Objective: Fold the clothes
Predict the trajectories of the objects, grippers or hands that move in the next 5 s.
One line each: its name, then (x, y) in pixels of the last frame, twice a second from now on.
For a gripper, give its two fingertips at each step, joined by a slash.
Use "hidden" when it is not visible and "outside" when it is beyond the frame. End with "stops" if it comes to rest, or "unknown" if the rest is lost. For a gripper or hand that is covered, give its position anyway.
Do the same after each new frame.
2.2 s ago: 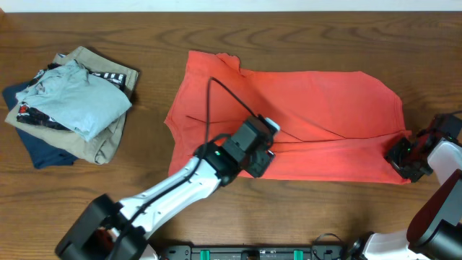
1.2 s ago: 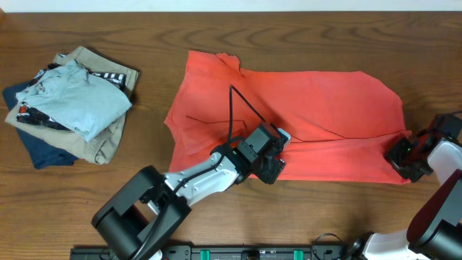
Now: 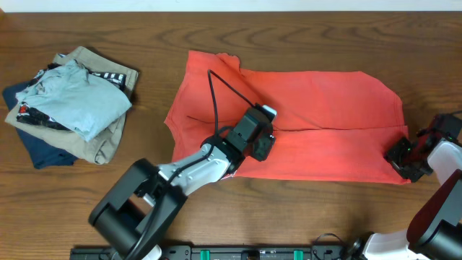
red t-shirt: (282, 123) (283, 124) (284, 125) (283, 136) (282, 139) stops
robot's left gripper: (254, 130)/(271, 140) (201, 147)/(221, 152) (183, 160)/(203, 160) (176, 184)/(197, 180) (178, 184)/(198, 180) (173, 110)/(200, 105) (167, 73)/(191, 67) (180, 66)/(201, 61) (194, 74)/(194, 74) (195, 94)/(196, 94) (195, 97)/(195, 97)
robot's right gripper: (387, 159)/(394, 167) (387, 163)/(395, 171) (386, 163)/(394, 172) (386, 175)/(395, 184) (384, 165)/(397, 179) (392, 122)/(410, 137) (372, 125)/(391, 138) (366, 132)/(385, 145) (370, 133)/(389, 145) (385, 95)/(411, 108) (387, 85)/(411, 97)

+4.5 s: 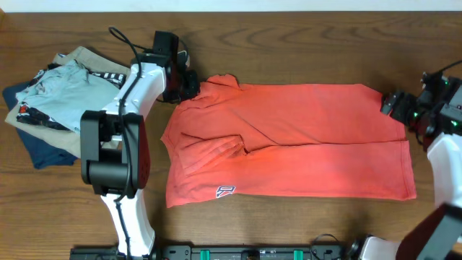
red t-shirt: (284, 140) (284, 141) (284, 141) (283, 143) (282, 155) (283, 162) (284, 162) (284, 162) (283, 163) (282, 164) (282, 168)
robot's left gripper: (195, 94)/(196, 94) (195, 97)/(195, 97) (195, 99)/(195, 99) (194, 100)/(195, 100) (186, 118)/(186, 117) (173, 145)/(174, 145) (173, 152)/(173, 151) (173, 149)/(174, 148) (178, 119)/(178, 119) (179, 142)/(180, 142) (172, 161)/(173, 161)
robot's right gripper: (385, 95)/(411, 108) (387, 85)/(411, 97) (387, 102)/(392, 105) (390, 108)/(391, 109) (404, 134)/(408, 136) (401, 145)/(417, 156) (387, 132)/(403, 142) (390, 141)/(390, 141) (418, 115)/(418, 115) (419, 146)/(419, 146) (421, 162)/(421, 162)

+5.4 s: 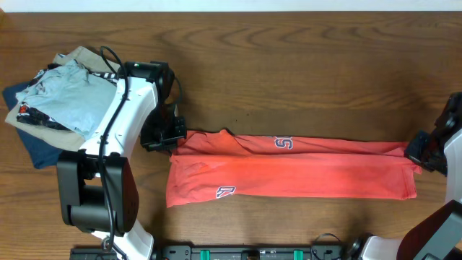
red t-shirt: (282, 168) (282, 168) (283, 169) (284, 170) (284, 170) (284, 170) (286, 169) (288, 168) (291, 168) (291, 168) (276, 168)
robot's left gripper: (174, 155)/(175, 155) (173, 131)/(174, 131) (172, 166)/(172, 166) (162, 187)/(178, 183) (168, 173)/(184, 169) (168, 171)/(185, 167) stops
robot's right gripper: (421, 163)/(421, 163) (421, 163)/(421, 163) (422, 163)/(422, 163) (423, 166)/(433, 173) (412, 157)/(428, 167) (394, 165)/(415, 177) (390, 165)/(411, 176) (392, 161)/(405, 167) (400, 160)/(401, 160) (396, 158)/(396, 158) (352, 146)/(352, 146)

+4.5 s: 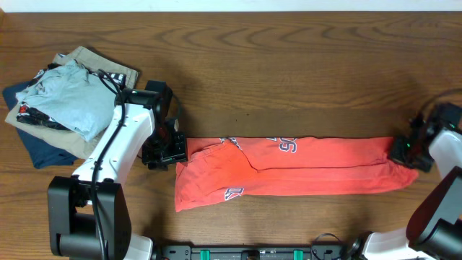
red t-shirt: (291, 168) (276, 168) (261, 168) (258, 168) stops
robot's left gripper: (169, 169)/(186, 165) (169, 169)/(186, 165) (169, 169)/(186, 165) (169, 169)/(186, 165) (169, 169)/(186, 165) (169, 169)/(186, 165) (169, 169)/(186, 165) (169, 169)/(186, 165) (165, 170)/(192, 164) (169, 175)/(196, 168) (183, 176)/(203, 169)
robot's right gripper: (396, 158)/(396, 158) (352, 146)/(352, 146) (315, 151)/(315, 151) (301, 154)/(304, 154) (298, 153)/(309, 153) (317, 157)/(330, 158) (302, 162)/(302, 162) (278, 185)/(283, 182) (296, 154)/(305, 153) (300, 154)/(310, 154) (302, 158)/(312, 158)

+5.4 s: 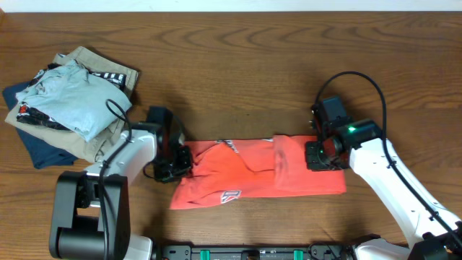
red t-shirt: (257, 169) (211, 161) (224, 163) (237, 165) (237, 165) (237, 165) (237, 165) (237, 165) (238, 165) (243, 168) (261, 176)
robot's left gripper: (188, 177)/(189, 176) (144, 137)/(145, 137) (234, 149)/(236, 149) (241, 163)/(251, 165) (165, 134)/(189, 126) (138, 136)/(162, 124) (139, 137)/(163, 126) (139, 139)/(163, 128) (139, 140)/(163, 129) (139, 140)/(163, 129) (166, 150)/(189, 142)
robot's right gripper: (314, 163)/(322, 163) (339, 161)/(348, 162) (339, 161)/(348, 162) (332, 158)/(346, 160) (277, 161)/(289, 158) (228, 191)/(243, 171) (264, 185)/(265, 184) (280, 183)/(286, 181) (235, 176)/(251, 168) (269, 189)/(270, 189) (289, 180)/(300, 179)

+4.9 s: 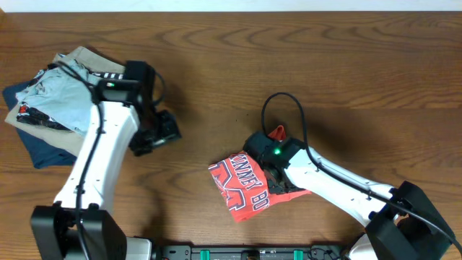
red t-shirt: (258, 178) (270, 171) (270, 170) (271, 170) (271, 169) (271, 169) (271, 169) (274, 171) (239, 139) (166, 92) (112, 72)
robot's left gripper: (155, 149)/(178, 140) (206, 152)/(230, 154) (236, 158)/(258, 167) (231, 166)/(253, 170) (228, 173)/(251, 170) (232, 132)/(261, 140) (246, 143)/(269, 147) (269, 158)/(274, 160) (245, 133)/(246, 134) (150, 72)/(151, 72) (80, 56)/(81, 55)
robot's right gripper: (285, 185)/(296, 183) (305, 169)/(317, 170) (303, 164)/(316, 165) (308, 156)/(319, 157) (301, 139)/(315, 139) (322, 123)/(343, 124) (326, 140)/(348, 141) (326, 140)/(348, 141) stops

